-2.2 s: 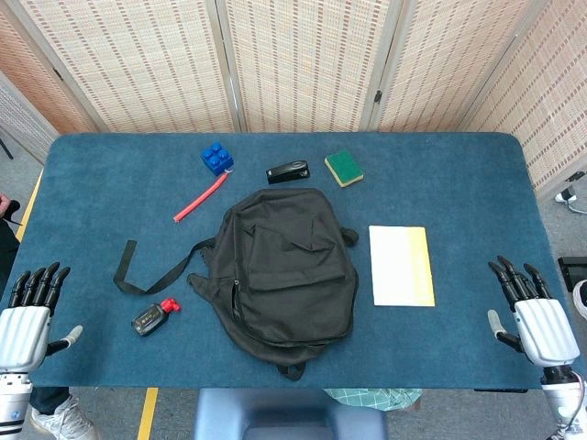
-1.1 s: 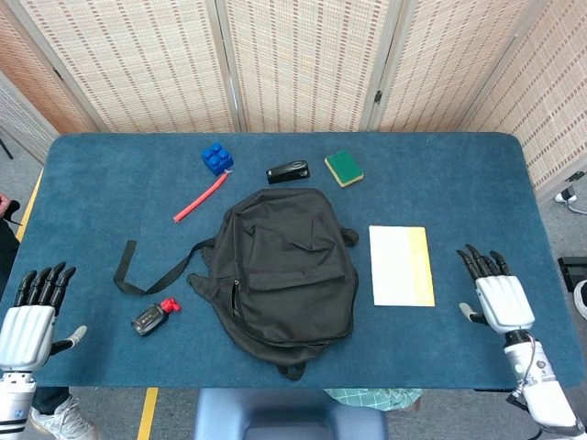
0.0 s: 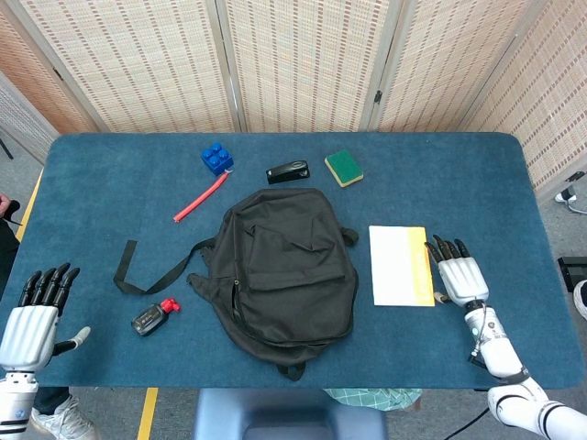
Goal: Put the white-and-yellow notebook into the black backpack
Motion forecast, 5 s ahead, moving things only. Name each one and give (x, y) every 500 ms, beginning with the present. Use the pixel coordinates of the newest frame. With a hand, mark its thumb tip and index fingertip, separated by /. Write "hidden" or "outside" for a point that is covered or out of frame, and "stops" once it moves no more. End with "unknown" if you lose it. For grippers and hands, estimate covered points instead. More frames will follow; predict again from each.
white-and-yellow notebook: (401, 266) (393, 265) (390, 266) (390, 266) (390, 266) (390, 266) (389, 266) (385, 264) (372, 257) (366, 253) (366, 253)
right robot hand: (435, 294)/(426, 243) (422, 297)/(408, 247) (411, 298)/(393, 250) (419, 287)/(402, 248) (417, 286)/(399, 252) (411, 288)/(394, 256) (409, 287)/(393, 256) (405, 285)/(388, 254) (395, 275)/(377, 243) (381, 274)/(361, 242) (377, 275)/(358, 248)

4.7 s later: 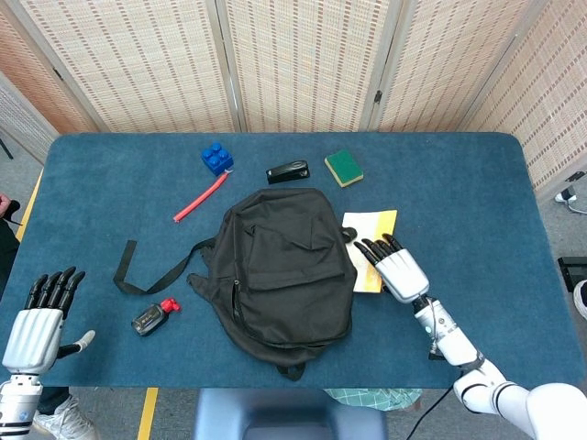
white-and-yellow notebook: (364, 252) (368, 253) (369, 254) (369, 254) (389, 249) (399, 235) (405, 221) (405, 226) stops
left robot hand: (94, 332)/(84, 272) (96, 332)/(88, 272) (99, 331)/(91, 271) (99, 331)/(92, 271) (110, 324)/(108, 264) (137, 322)/(150, 262) (189, 329)/(221, 279) (239, 337)/(277, 294) (251, 339)/(288, 298) (261, 334)/(285, 295) (266, 329)/(283, 292)
right robot hand: (375, 274)/(355, 243) (378, 276)/(360, 252) (378, 275)/(370, 265) (379, 275)/(376, 273) (398, 270)/(397, 267) (418, 264)/(417, 259) (431, 261)/(428, 254) stops

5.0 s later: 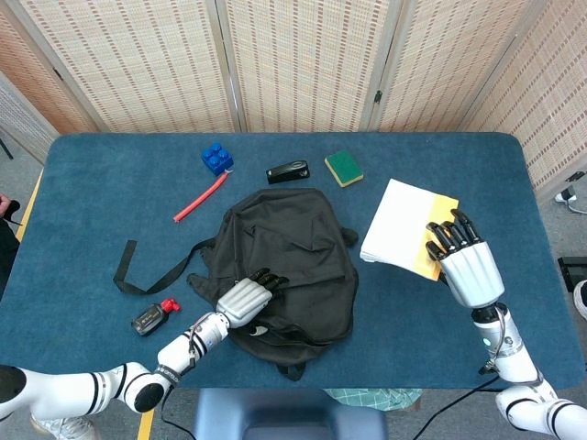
white-and-yellow notebook: (409, 229) (408, 231) (401, 235) (355, 290) (321, 328) (291, 324) (276, 309) (273, 291) (272, 279) (278, 275) (282, 278)
left robot hand: (266, 329)/(283, 292) (271, 330)/(280, 295) (270, 315)/(276, 289) (268, 260)/(265, 241) (267, 233)/(262, 218) (269, 231)/(263, 217) (266, 230)/(260, 215) stops
right robot hand: (433, 264)/(431, 258) (432, 265)/(430, 258) (428, 273)/(427, 266) (400, 324)/(397, 317) (359, 346)/(356, 343) (318, 334)/(315, 332) (296, 317)/(293, 315) (287, 303)/(284, 298) (282, 293)/(279, 287) (286, 293)/(271, 270) (296, 300)/(276, 270)

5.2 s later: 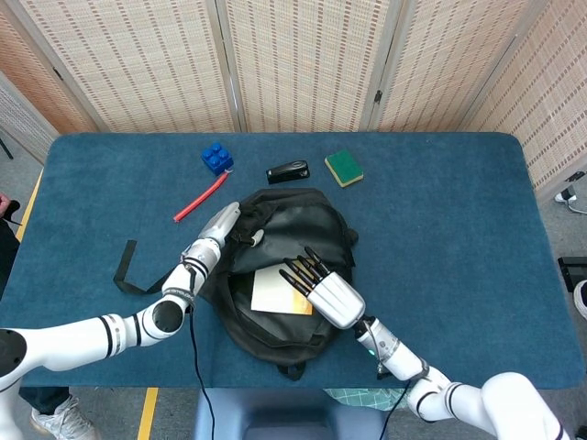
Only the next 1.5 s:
left robot hand: (262, 231)/(260, 211) (258, 246)/(254, 218) (191, 247)/(194, 214) (122, 280)/(119, 241)
right robot hand: (300, 302)/(280, 271) (342, 312)/(329, 280) (412, 298)/(397, 250) (452, 303)/(451, 249)

